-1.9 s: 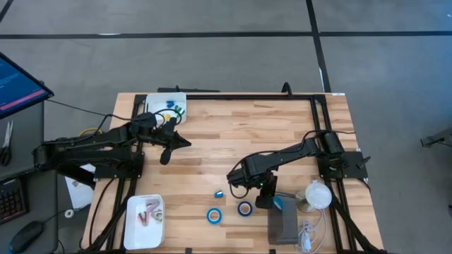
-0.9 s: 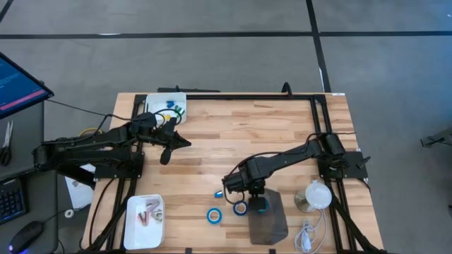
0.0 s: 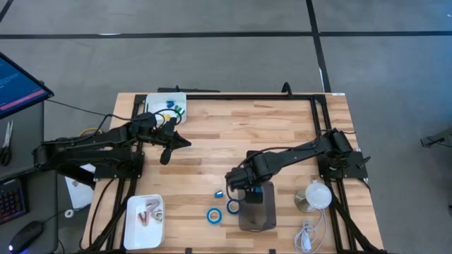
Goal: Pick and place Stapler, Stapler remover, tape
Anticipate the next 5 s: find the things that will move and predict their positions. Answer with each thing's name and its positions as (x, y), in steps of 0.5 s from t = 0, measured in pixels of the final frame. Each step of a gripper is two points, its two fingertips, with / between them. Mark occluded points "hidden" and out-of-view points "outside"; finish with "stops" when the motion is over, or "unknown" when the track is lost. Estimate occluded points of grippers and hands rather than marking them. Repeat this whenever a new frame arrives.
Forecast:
gray plastic tray: (257, 206) (266, 205) stops
robot's right gripper: (251, 179)/(251, 179) (254, 180)/(254, 176) (235, 199)/(235, 194) (238, 218)/(238, 213) (233, 212)/(233, 208) (236, 218)/(235, 215) (231, 206)/(230, 205) (248, 207)/(248, 206) (253, 216)/(253, 215) (261, 216)/(262, 215) (271, 209)/(271, 208)

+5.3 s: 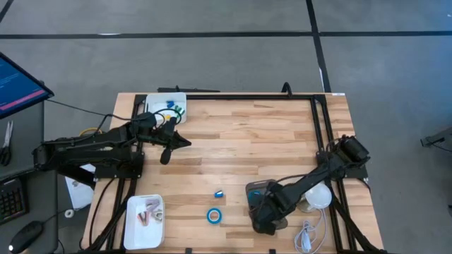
light blue tape roll: (214, 216) (214, 216) (214, 216) (214, 216) (214, 216) (214, 216) hidden hidden hidden hidden (244, 199)
robot's right gripper: (266, 212)/(266, 210) (265, 214)/(265, 213) (264, 218)/(266, 211) (253, 216)/(255, 212) (224, 217)/(224, 213) (217, 222)/(216, 219) (218, 223)/(217, 220) (219, 223)/(216, 216) (219, 224)/(216, 218) (216, 214)/(215, 213) (244, 207)/(244, 206)

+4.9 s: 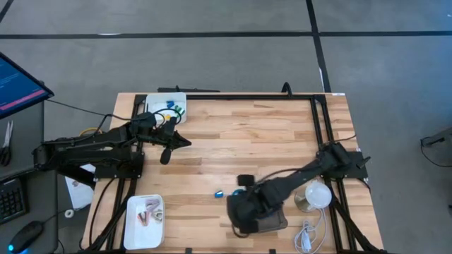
light blue tape roll: (239, 197) (264, 205) hidden hidden hidden hidden (266, 214) stops
robot's left gripper: (191, 144)/(191, 144) (191, 144)/(191, 144) (191, 144)/(191, 144) (191, 144)/(191, 144) (191, 144)/(191, 144) (191, 144)/(191, 144) (191, 144)/(191, 144) (192, 143)/(192, 143) (202, 155)/(202, 155) (219, 169)/(219, 169) (217, 168)/(217, 168)
robot's right gripper: (237, 206)/(237, 204) (260, 215)/(260, 213) (263, 219)/(263, 217) (263, 223)/(265, 214) (244, 211)/(245, 204) (238, 177)/(238, 173) (241, 151)/(241, 151) (245, 139)/(245, 139) (257, 137)/(257, 137) stops

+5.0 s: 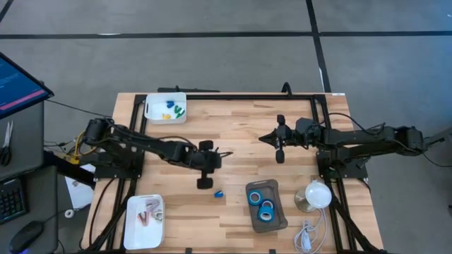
robot's left gripper: (217, 168)/(217, 168) (217, 187)/(217, 187) (218, 190)/(218, 191) (220, 197)/(219, 203) (223, 195)/(222, 201) (224, 191)/(224, 197) (219, 191)/(220, 196) (219, 191)/(220, 196) (219, 192)/(220, 195) (219, 168)/(220, 170) (199, 119)/(200, 121)

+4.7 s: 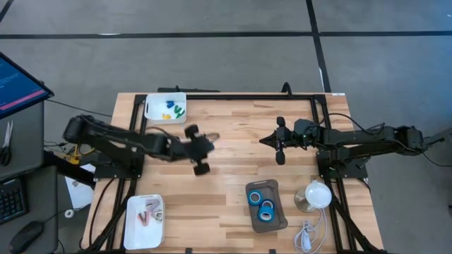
robot's left gripper: (213, 148)/(213, 150) (189, 105)/(191, 107) (173, 102)/(175, 103) (166, 103)/(168, 104) (165, 103)/(170, 105) (184, 108)/(187, 111) (186, 129)/(186, 133) (177, 148)/(175, 153) (166, 153)/(164, 158) (156, 155)/(154, 160) (157, 156)/(155, 161)
robot's right gripper: (259, 141)/(259, 141) (259, 141)/(259, 141) (259, 141)/(259, 141) (259, 141)/(259, 141) (259, 141)/(259, 141) (259, 141)/(259, 141) (265, 147)/(265, 147) (266, 145)/(266, 145) (279, 144)/(278, 144) (291, 143)/(291, 143) (303, 144)/(303, 144)

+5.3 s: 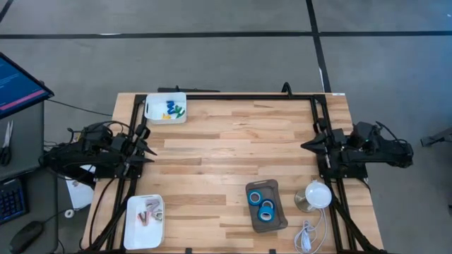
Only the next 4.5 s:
robot's left gripper: (157, 156)/(155, 161) (162, 158)/(159, 163) (170, 157)/(169, 162) (176, 159)/(174, 164) (177, 155)/(176, 159) (179, 151)/(178, 156) stops
robot's right gripper: (301, 146)/(301, 146) (299, 147)/(299, 147) (293, 150)/(293, 149) (293, 149)/(293, 149) (293, 149)/(293, 149) (293, 149)/(293, 149) (293, 149)/(293, 149) (293, 148)/(293, 148) (287, 153)/(287, 152) (285, 156)/(285, 155)

